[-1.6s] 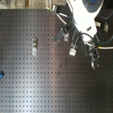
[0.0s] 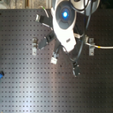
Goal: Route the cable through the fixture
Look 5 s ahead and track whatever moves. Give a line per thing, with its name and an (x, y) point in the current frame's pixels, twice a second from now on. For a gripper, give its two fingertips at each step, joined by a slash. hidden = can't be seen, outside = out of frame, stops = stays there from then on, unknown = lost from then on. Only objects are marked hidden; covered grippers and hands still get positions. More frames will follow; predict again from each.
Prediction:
white cable with colored bands: (75, 34) (74, 32) (73, 29) (74, 29) (75, 29) (76, 29) (76, 29) (76, 29) (76, 29) (75, 31) (73, 32)
robot's right gripper: (61, 35)/(61, 34) (60, 34)/(60, 33) (60, 34)/(60, 33) (60, 31)/(60, 30) (60, 30)/(61, 29) (63, 31)/(63, 30) (62, 29)/(63, 28) (62, 28)/(62, 28) (61, 29)/(62, 28) (60, 29)/(61, 29) (59, 28)/(60, 28)

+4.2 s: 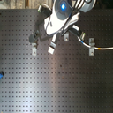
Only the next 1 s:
white cable with colored bands: (75, 30) (74, 31) (72, 33)

